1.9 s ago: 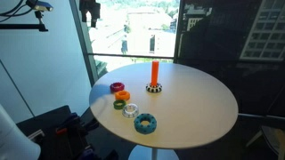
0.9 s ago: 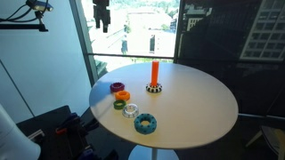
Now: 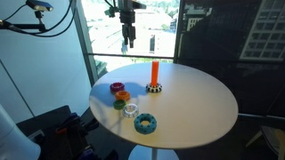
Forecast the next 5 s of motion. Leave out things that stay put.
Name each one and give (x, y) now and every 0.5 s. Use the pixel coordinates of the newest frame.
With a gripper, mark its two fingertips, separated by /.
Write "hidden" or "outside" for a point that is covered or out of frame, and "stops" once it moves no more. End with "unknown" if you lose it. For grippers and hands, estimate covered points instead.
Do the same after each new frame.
gripper: (132, 48)/(127, 45) (136, 49)/(131, 46) (138, 55)/(134, 51) (146, 65)/(142, 60) (150, 74)/(147, 69) (152, 79)/(149, 74) (154, 82)/(151, 76) (155, 81)/(152, 75) (155, 78)/(153, 72) (151, 75)/(149, 68) (148, 80)/(147, 74)

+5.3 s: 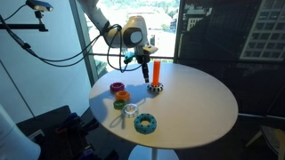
orange peg with striped base: (156, 78) (156, 78) (156, 78) (157, 78) (157, 78) (157, 78) (157, 78) (158, 78) (158, 78) (160, 78) (162, 79)
small black and white ring: (155, 84) (155, 84) (156, 84) (157, 84) (157, 84) (157, 84) (157, 84) (157, 84) (157, 84) (159, 84) (161, 84)
gripper: (147, 82)/(147, 76) (150, 83)/(149, 77) (152, 83)/(152, 76) (154, 84)/(154, 77) (154, 85)/(154, 78) (154, 85)/(154, 79) (154, 86)/(154, 80) (155, 86)/(155, 80) (155, 87)/(155, 80) (155, 87)/(155, 81) (156, 86)/(156, 82)

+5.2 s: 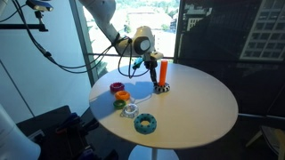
orange peg with striped base: (163, 79) (163, 79) (163, 79) (163, 79) (164, 78) (165, 78) (163, 78) (161, 76) (158, 75) (155, 75) (151, 75)
small black and white ring: (162, 84) (162, 84) (162, 84) (162, 84) (163, 84) (164, 84) (163, 83) (160, 82) (157, 79) (153, 79) (149, 78)
gripper: (156, 85)/(156, 84) (156, 85)/(156, 84) (159, 84)/(160, 79) (163, 82)/(163, 76) (165, 80)/(166, 74) (167, 78)/(167, 76) (166, 78)/(167, 75) (164, 77)/(164, 74) (160, 75)/(161, 72) (156, 75)/(157, 72) (153, 76)/(154, 73)

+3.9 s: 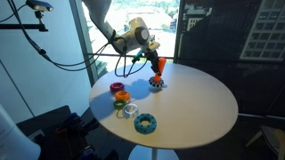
orange peg with striped base: (159, 75) (155, 75) (152, 75) (148, 75) (144, 76) (140, 76) (137, 77) (135, 79) (134, 82) (135, 84) (136, 82)
small black and white ring: (157, 80) (153, 79) (150, 78) (146, 78) (141, 78) (137, 79) (133, 79) (129, 80) (127, 81) (133, 83) (133, 81)
gripper: (161, 76)/(161, 72) (157, 74)/(158, 71) (153, 76)/(154, 73) (150, 76)/(151, 73) (146, 77)/(147, 74) (142, 78)/(144, 75) (139, 79)/(141, 77) (136, 81)/(137, 79) (135, 86)/(136, 84) (137, 86)/(140, 82) (145, 83)/(147, 77)

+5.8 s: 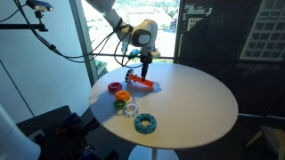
gripper: (143, 81)/(145, 75) (141, 79)/(143, 73) (138, 79)/(141, 73) (138, 77)/(140, 70) (136, 77)/(139, 71) (135, 78)/(138, 71) (135, 79)/(138, 72) stops

